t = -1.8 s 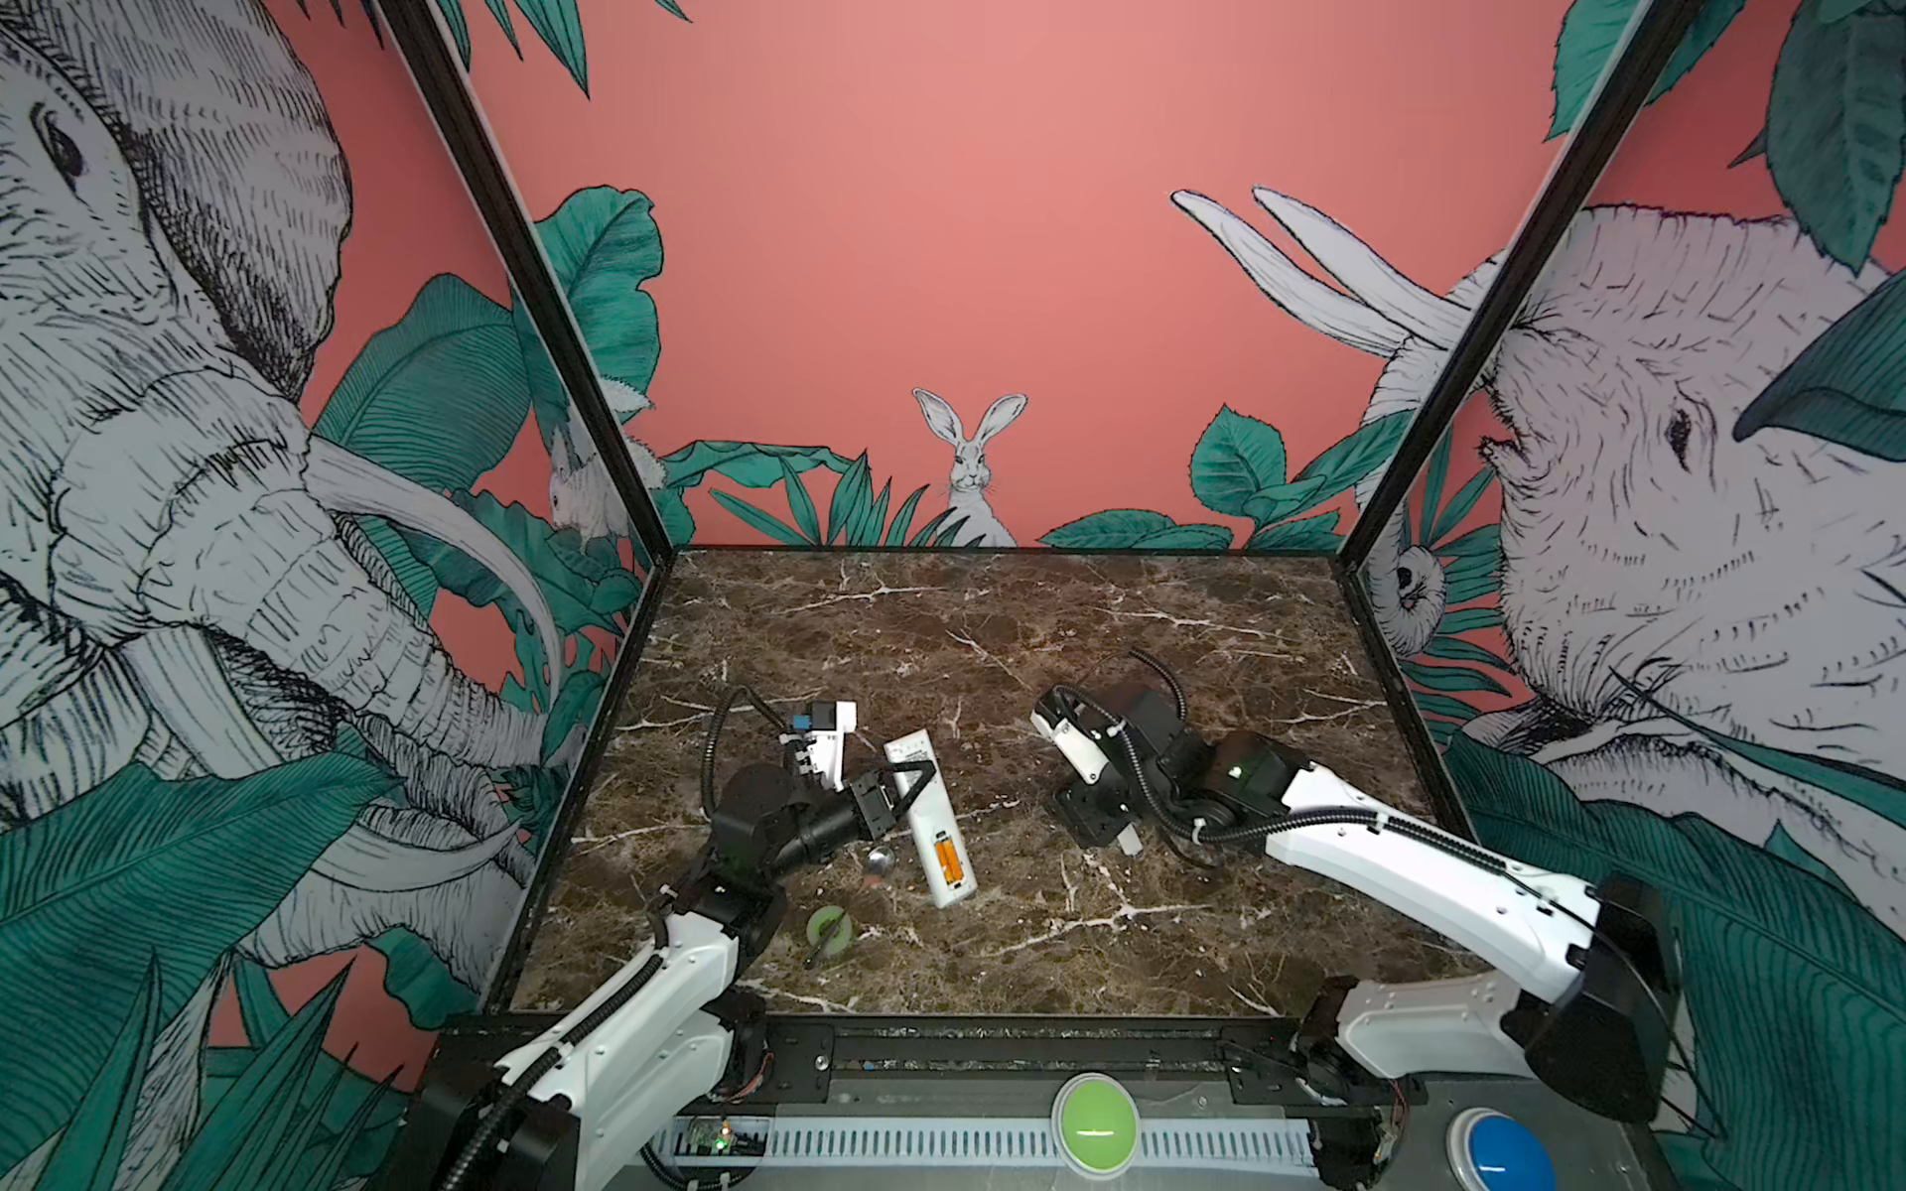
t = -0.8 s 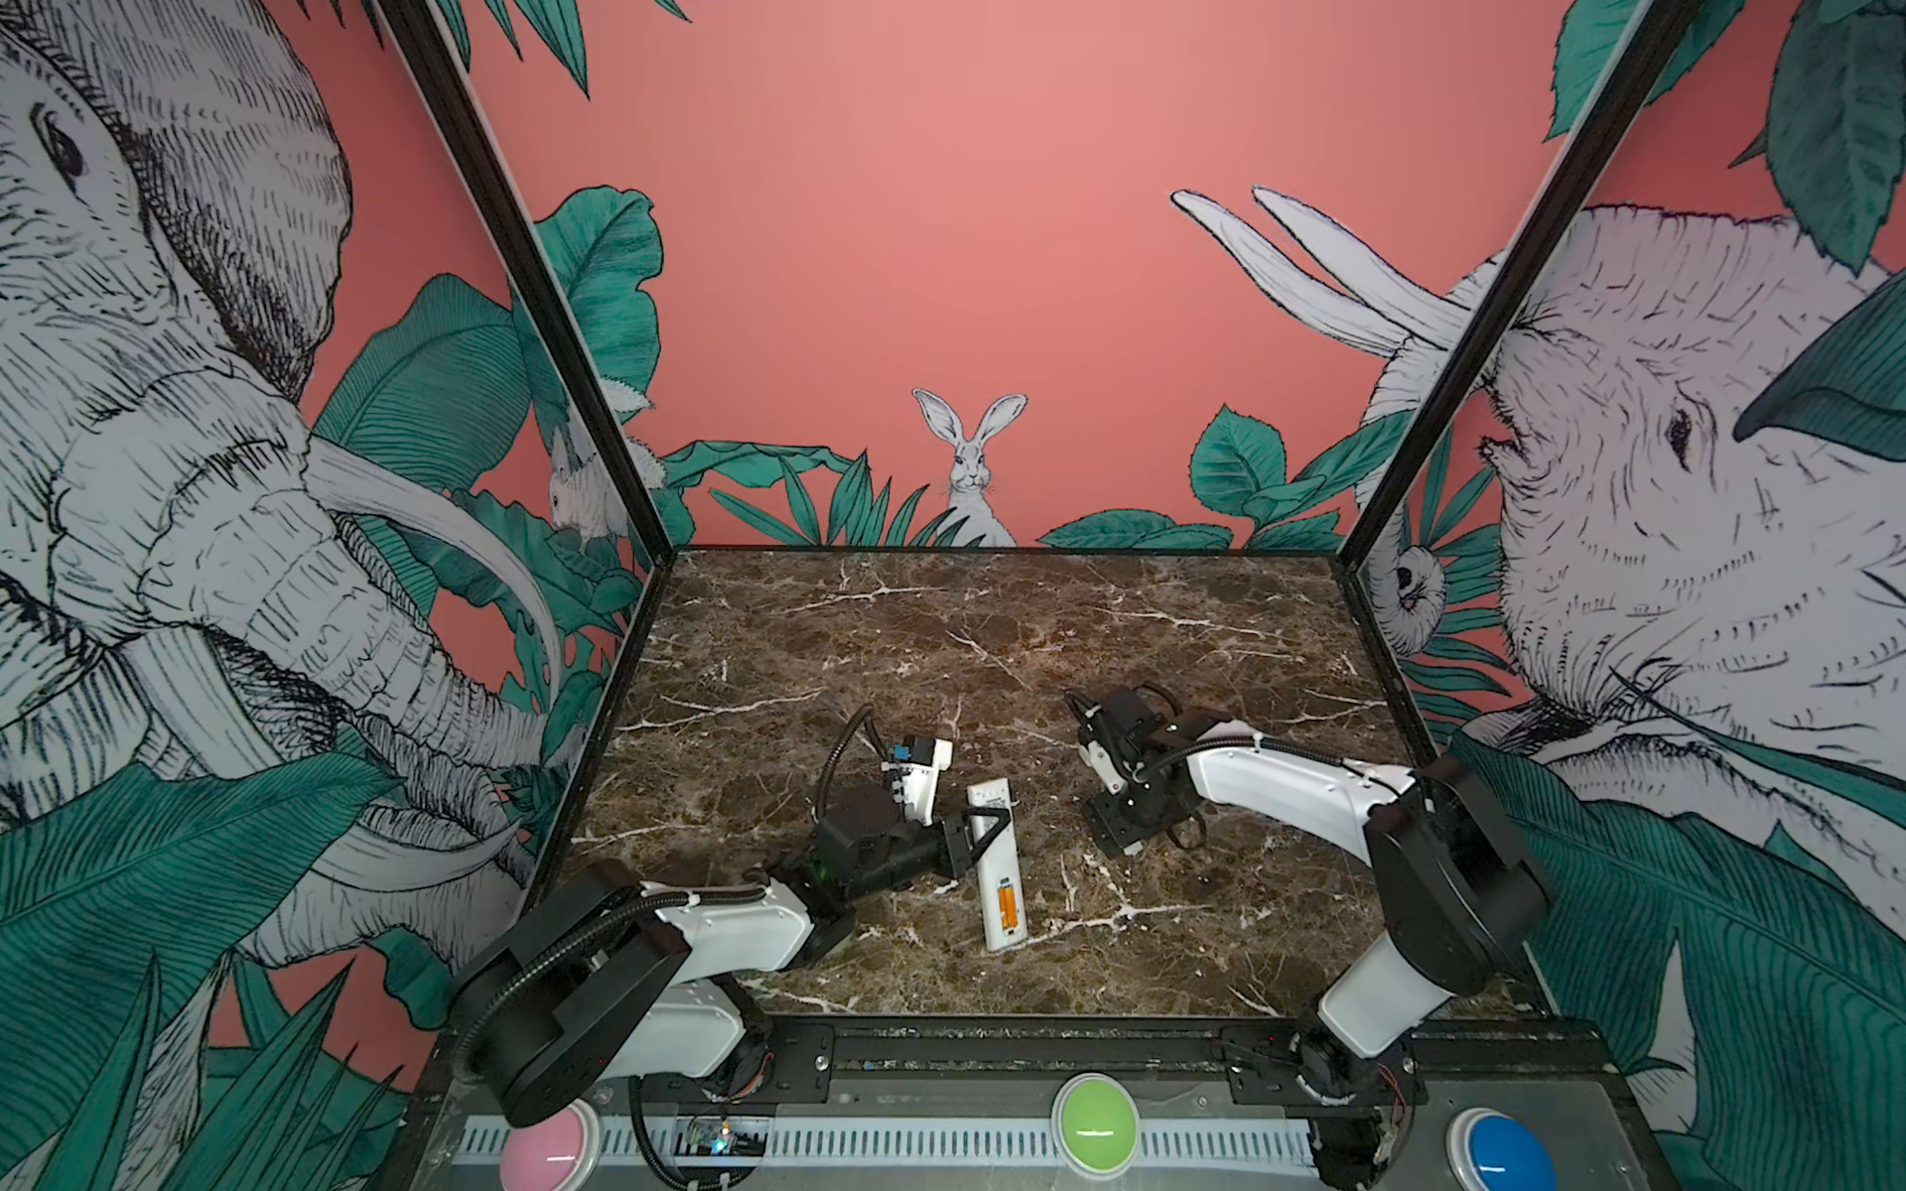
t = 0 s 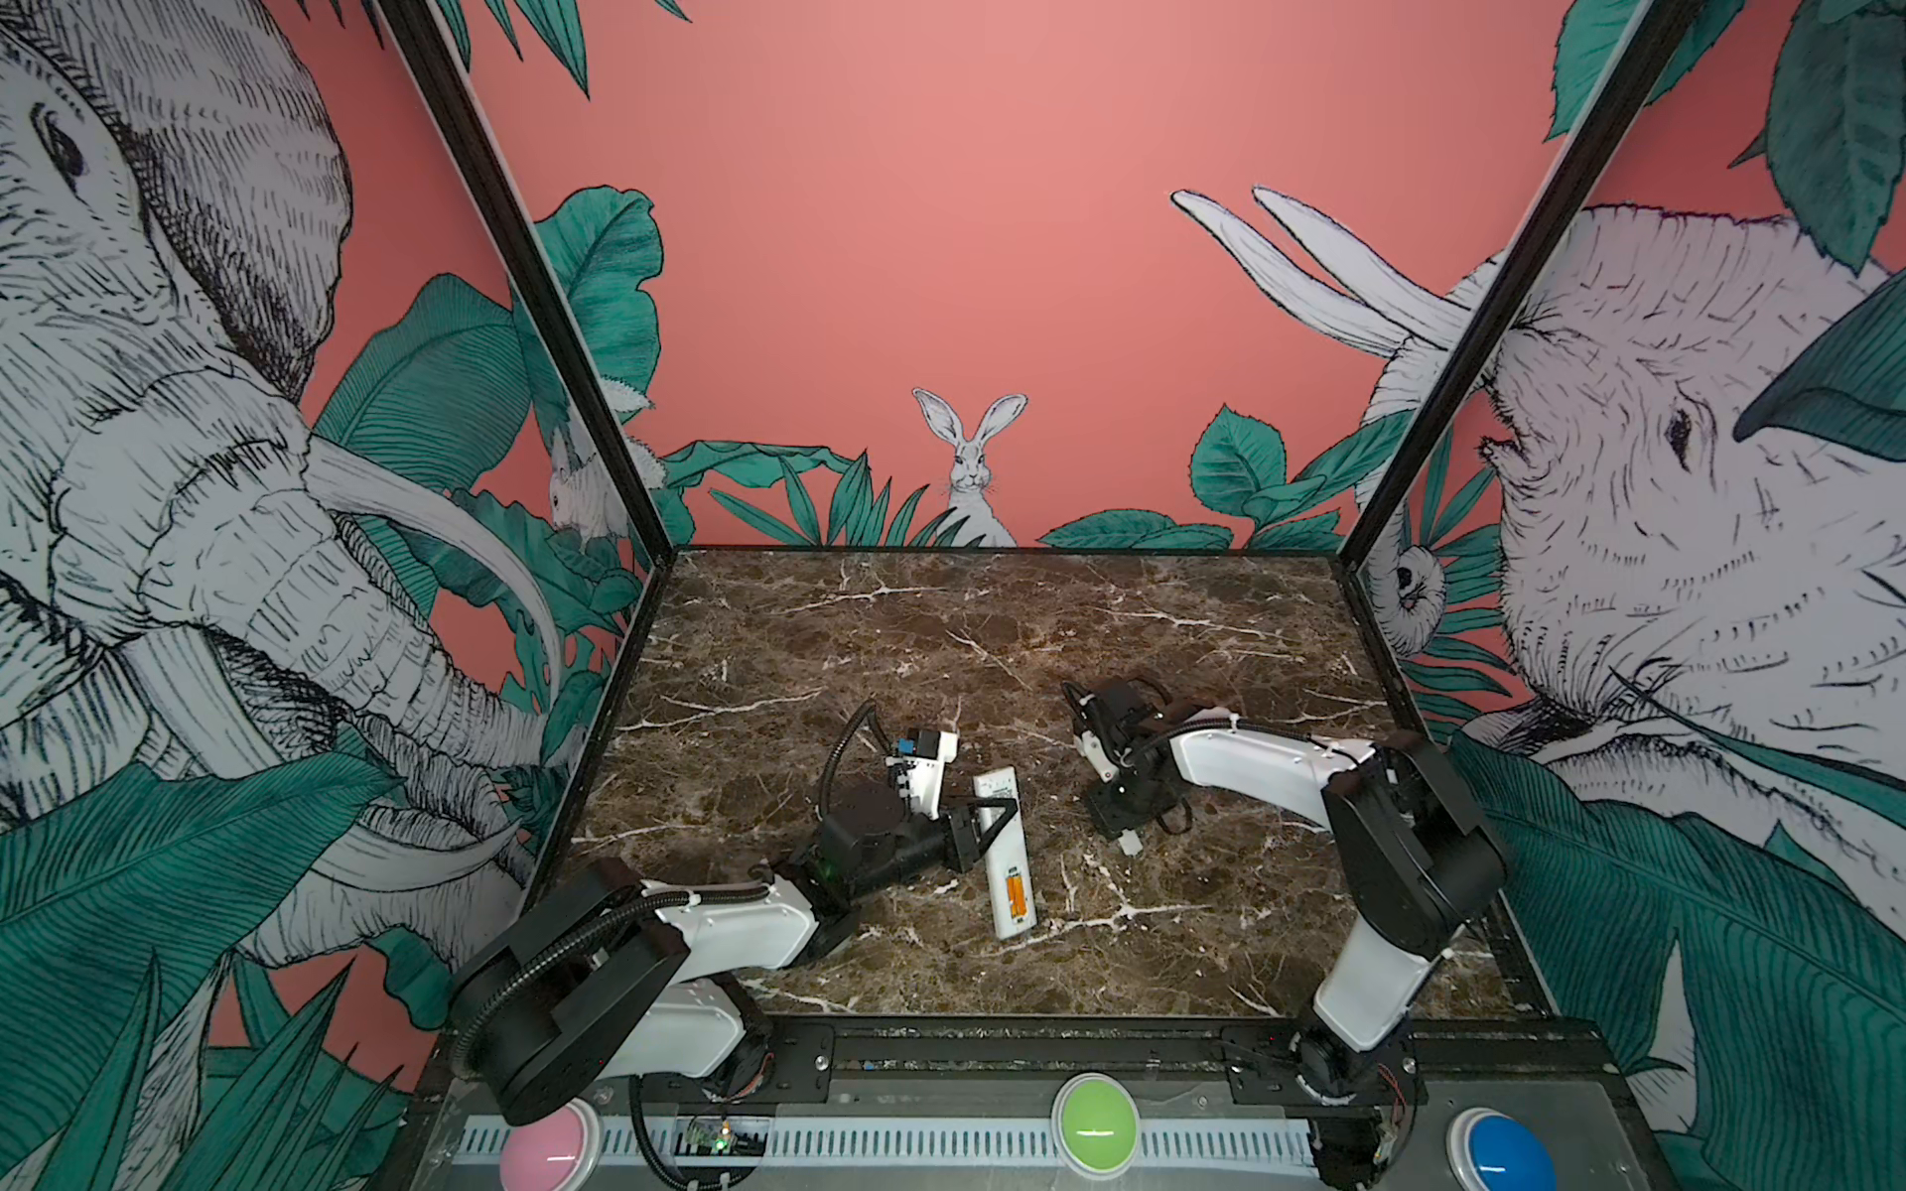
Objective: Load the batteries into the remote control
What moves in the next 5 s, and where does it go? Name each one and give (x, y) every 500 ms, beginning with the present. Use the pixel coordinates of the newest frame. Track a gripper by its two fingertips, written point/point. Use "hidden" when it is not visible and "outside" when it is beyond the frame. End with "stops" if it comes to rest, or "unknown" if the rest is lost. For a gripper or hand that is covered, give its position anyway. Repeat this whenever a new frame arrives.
white remote control: (1004, 855) (1004, 855) (1004, 855) (1004, 855) (1006, 853) (1007, 852) (1007, 850) (1004, 841) (1001, 828) (993, 823) (986, 816)
white battery cover: (1126, 837) (1126, 837) (1126, 837) (1126, 837) (1126, 837) (1128, 837) (1131, 833) (1123, 830) (1108, 828) (1071, 838) (1043, 843)
left gripper: (1019, 804)/(1004, 819) (1019, 804)/(1004, 819) (1019, 804)/(1004, 819) (1019, 804)/(1004, 819) (1019, 802)/(1004, 817) (1019, 801)/(1004, 816) (1019, 799)/(1004, 814) (1014, 790)/(999, 806) (1007, 777)/(992, 795) (997, 772)/(982, 790) (987, 764)/(973, 784)
right gripper: (1108, 834)/(1138, 822) (1111, 834)/(1135, 822) (1111, 834)/(1135, 822) (1111, 834)/(1135, 822) (1111, 834)/(1135, 822) (1111, 834)/(1136, 822) (1114, 830)/(1139, 818) (1112, 830)/(1125, 812) (1105, 834)/(1099, 807) (1078, 859)/(1062, 817) (1055, 867)/(1034, 820)

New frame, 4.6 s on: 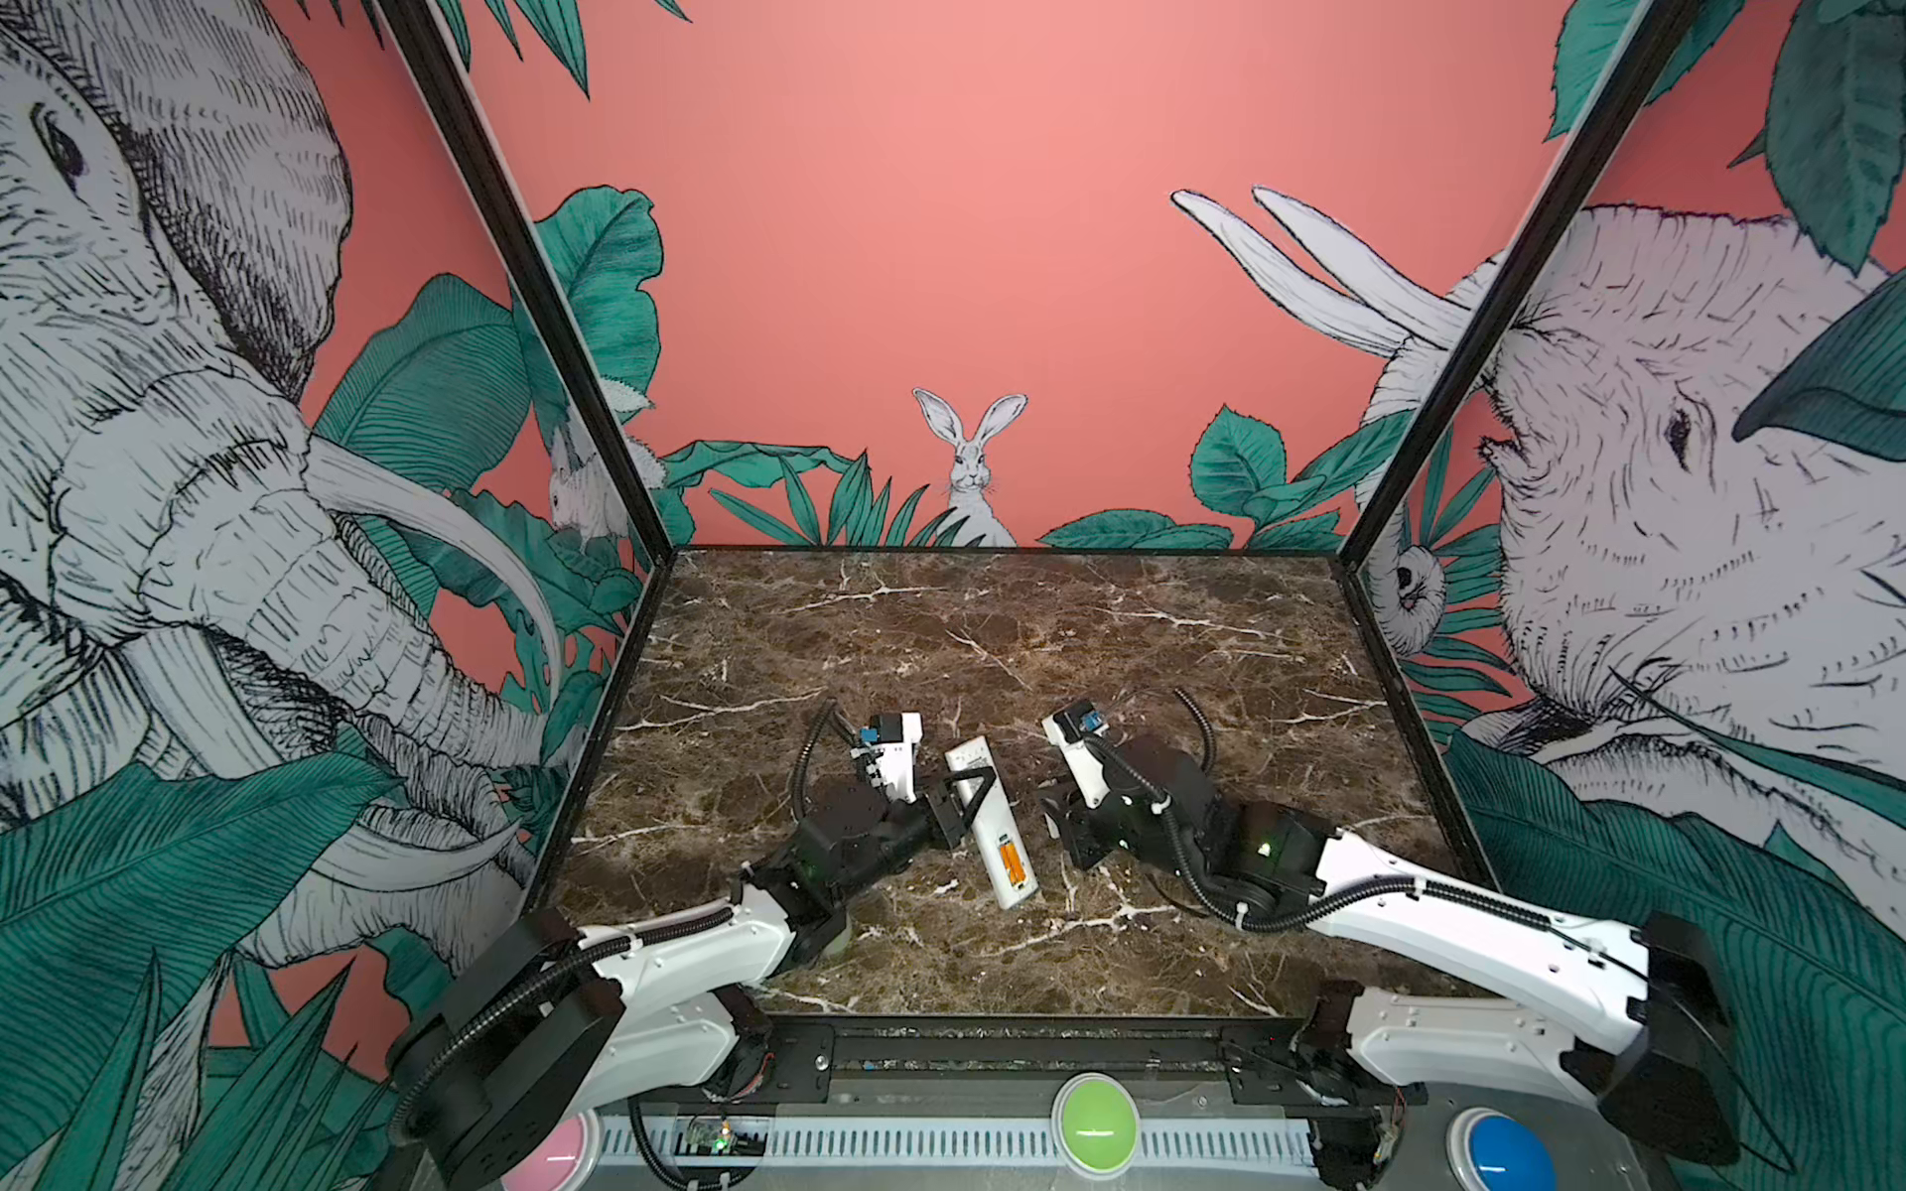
white battery cover: (1063, 840) (1038, 843) (1014, 847) (997, 850) (987, 852) stops
left gripper: (995, 771)/(980, 789) (985, 762)/(971, 783) (975, 754)/(962, 777) (968, 752)/(956, 774) stops
right gripper: (1072, 863)/(1054, 819) (1051, 868)/(1029, 820) (1030, 873)/(1005, 821) (1018, 875)/(991, 822) stops

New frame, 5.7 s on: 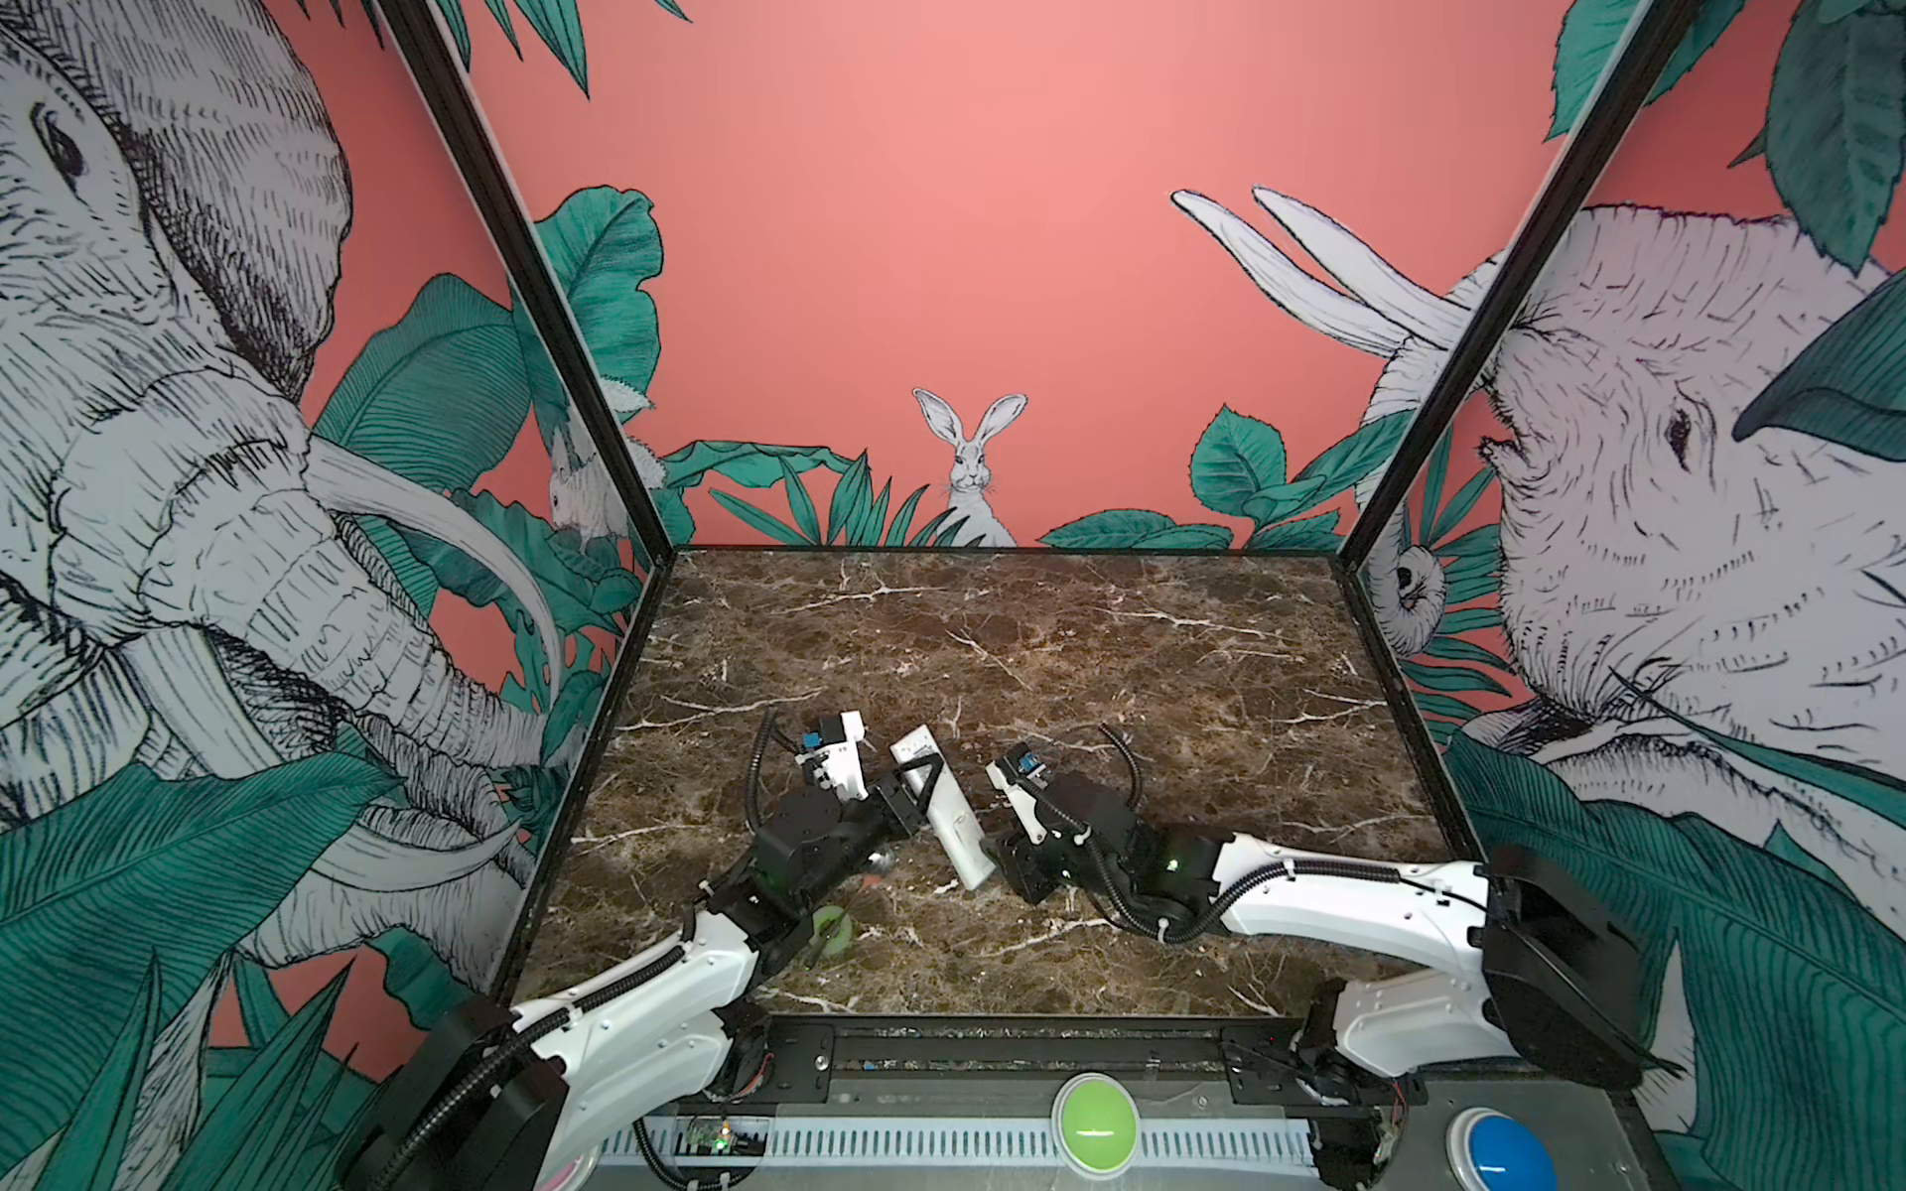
white remote control: (941, 807) (941, 810) (943, 810) (944, 810) (944, 810) (944, 810) (944, 812) (952, 809) (965, 798) (978, 787) (981, 787)
white battery cover: (971, 860) (968, 863) (970, 863) hidden hidden hidden hidden (977, 858) (988, 850) (1002, 842) (1006, 844)
left gripper: (941, 756)/(929, 777) (941, 759)/(929, 780) (943, 759)/(931, 780) (944, 759)/(932, 780) (944, 759)/(932, 780) (944, 759)/(932, 780) (946, 762)/(935, 782) (959, 766)/(945, 785) (976, 772)/(959, 790) (992, 796)/(972, 803) (996, 813)/(974, 811)
right gripper: (1010, 881)/(983, 843) (998, 875)/(971, 834) (987, 892)/(956, 849) (978, 899)/(946, 855) (977, 899)/(944, 855) (982, 902)/(949, 862) (983, 905)/(950, 866) (985, 899)/(954, 866) (993, 886)/(963, 858) (994, 866)/(996, 848) (989, 864)/(1014, 850)

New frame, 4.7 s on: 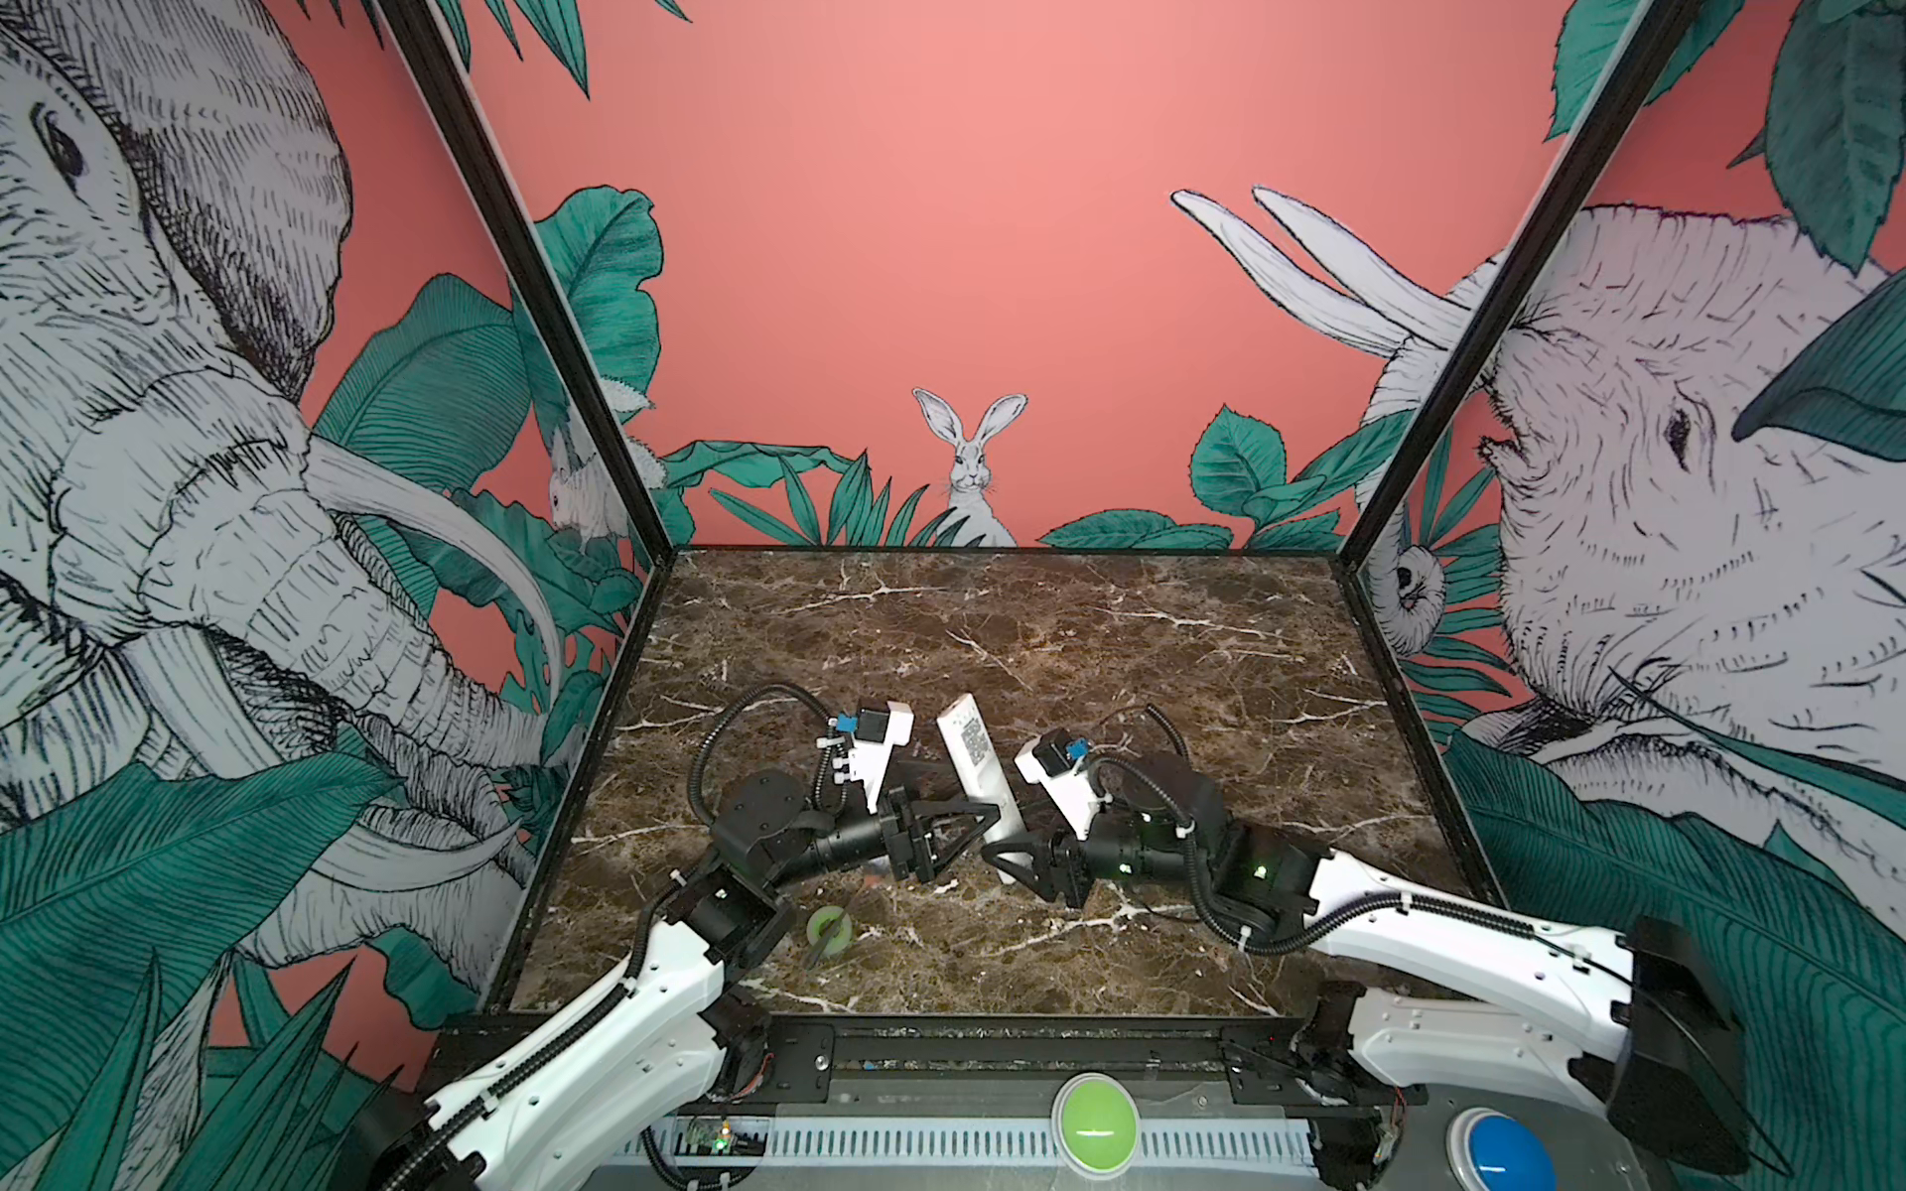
white remote control: (983, 783) (979, 790) (976, 797) (974, 807) (974, 806) (974, 801) (974, 801) (975, 798) (973, 790) (959, 780) (932, 774)
left gripper: (998, 810)/(977, 810) (994, 815)/(972, 812) (992, 817)/(967, 812) (991, 809)/(965, 806) (989, 803)/(965, 803) (992, 798)/(965, 798) (992, 798)/(965, 798) (993, 794)/(966, 795) (991, 780)/(964, 785) (977, 759)/(950, 768) (959, 747)/(920, 756)
right gripper: (992, 858)/(1016, 846) (987, 869)/(1012, 852) (982, 880)/(1010, 859) (980, 887)/(1010, 863) (980, 887)/(1010, 863) (980, 884)/(1010, 860) (980, 884)/(1010, 860) (981, 886)/(1010, 846) (987, 887)/(1016, 820) (1004, 875)/(1042, 813) (1030, 855)/(1072, 810)

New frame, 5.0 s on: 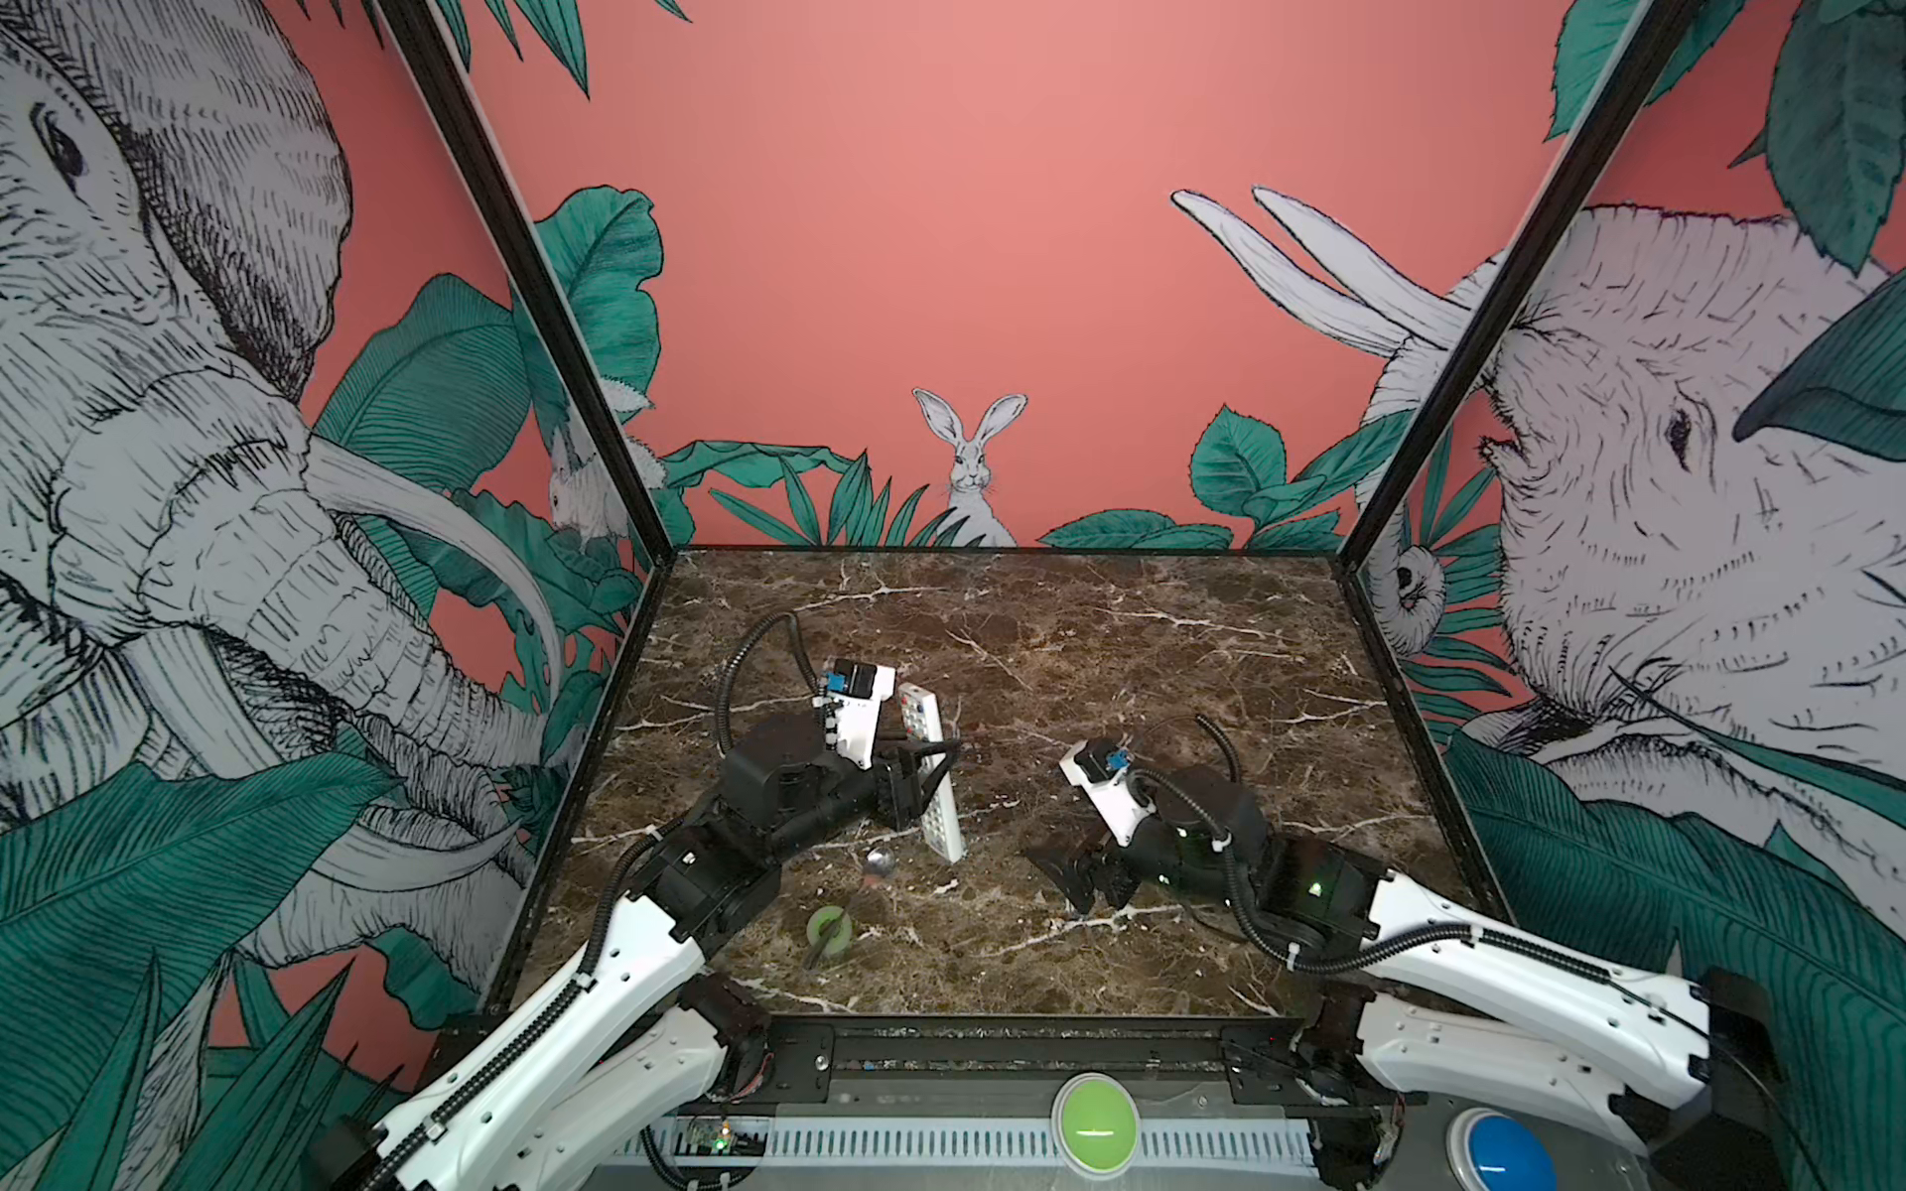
white remote control: (932, 774) (917, 796) (911, 818) (936, 838) stops
left gripper: (959, 747)/(920, 756) (941, 775)/(900, 778) (933, 803)/(891, 800) (960, 823)/(915, 823) (965, 827)/(921, 827) (967, 825)/(923, 825) (969, 826)/(925, 826) (971, 828)/(926, 828) (974, 827)/(926, 827) (980, 825)/(926, 825) (995, 822)/(917, 825)
right gripper: (1030, 855)/(1072, 810) (1052, 848)/(1090, 812) (1070, 844)/(1108, 814) (1076, 850)/(1122, 821) (1081, 856)/(1129, 827) stops

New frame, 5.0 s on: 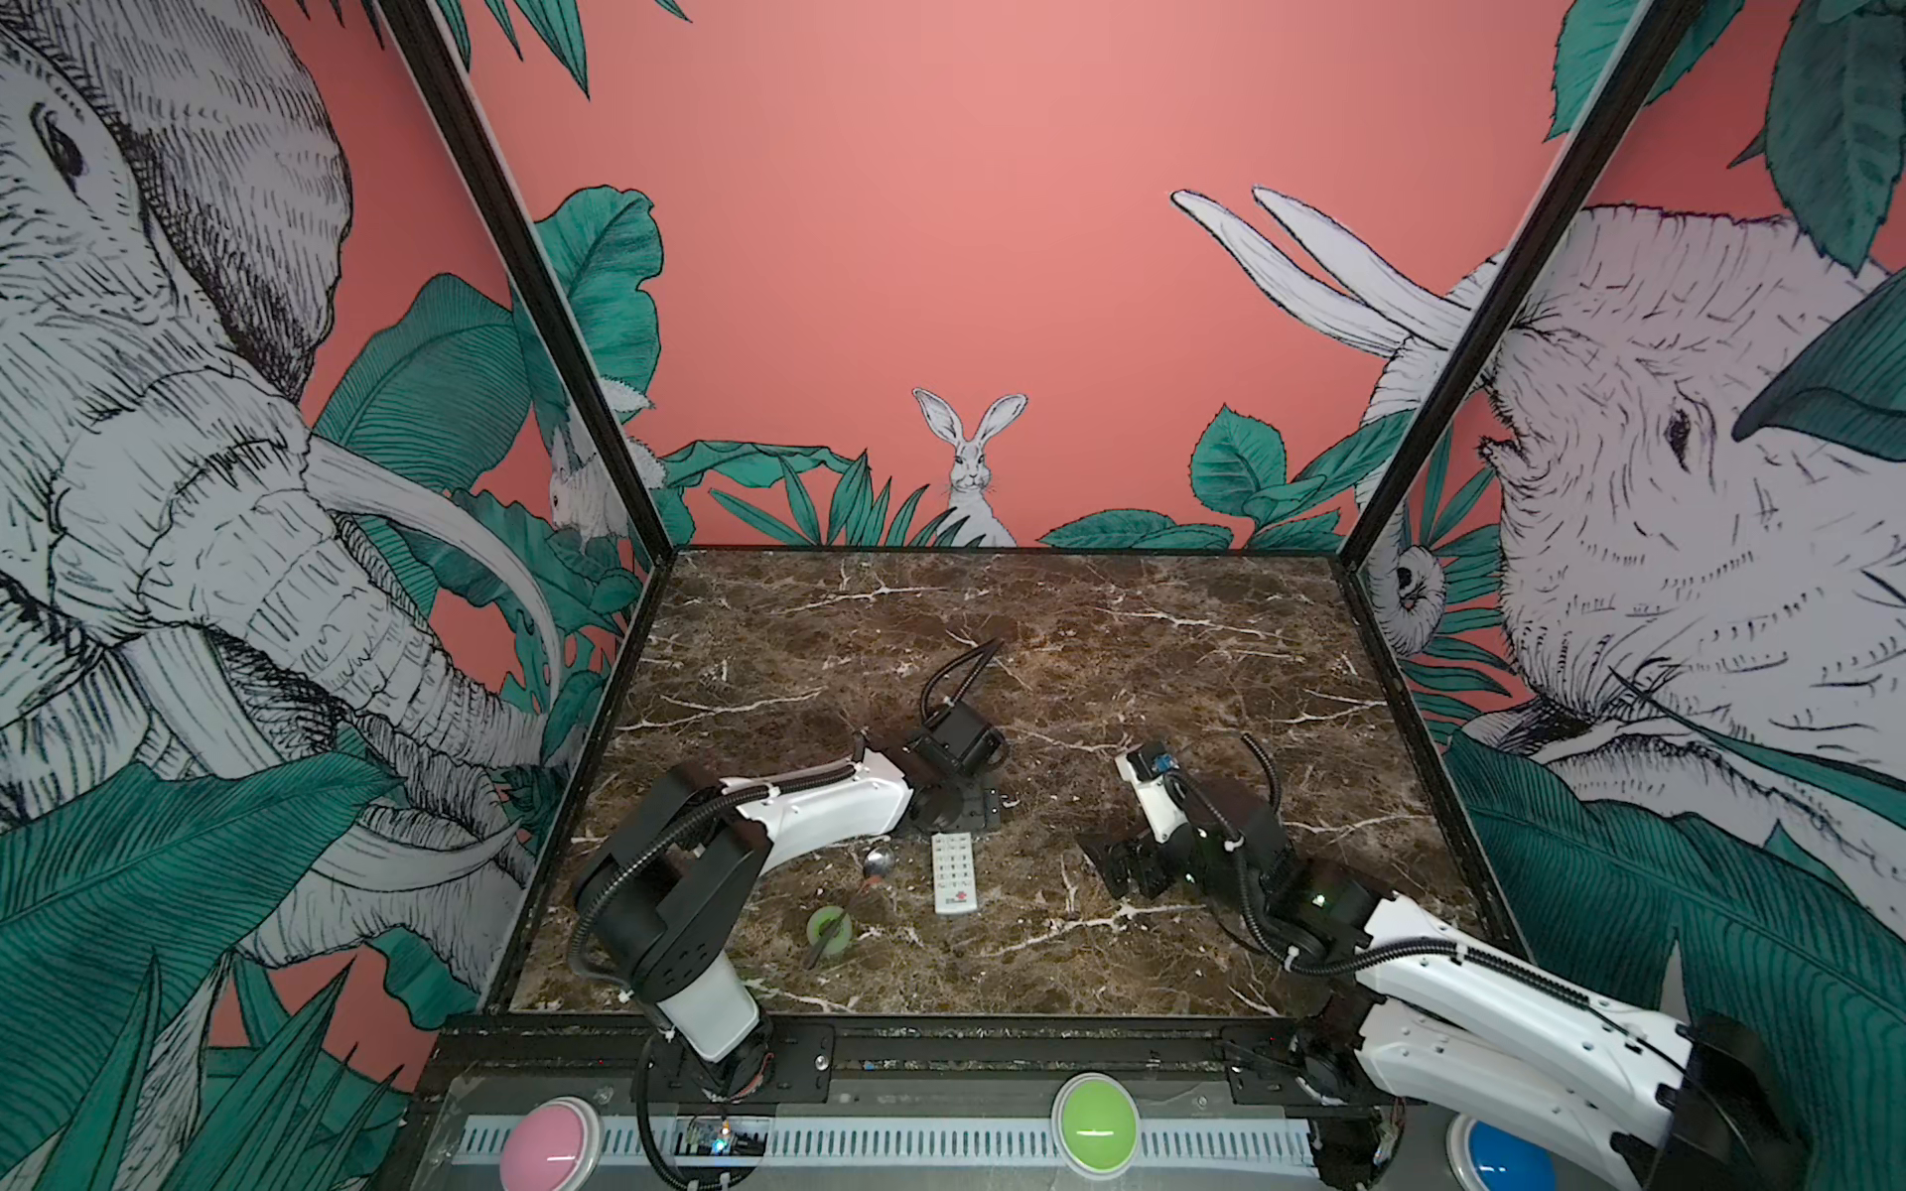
left gripper: (995, 822)/(917, 825) (968, 822)/(896, 819) (890, 802)/(803, 802) (822, 789)/(712, 789) (822, 773)/(713, 773) (822, 757)/(714, 757) (822, 741)/(714, 743) (821, 730)/(709, 733) stops
right gripper: (1084, 846)/(1141, 825) (1117, 831)/(1176, 813) (1185, 805)/(1273, 800) (1248, 792)/(1361, 795) (1246, 780)/(1356, 783) (1234, 765)/(1342, 768) (1223, 753)/(1333, 754) (1220, 744)/(1335, 745) stops

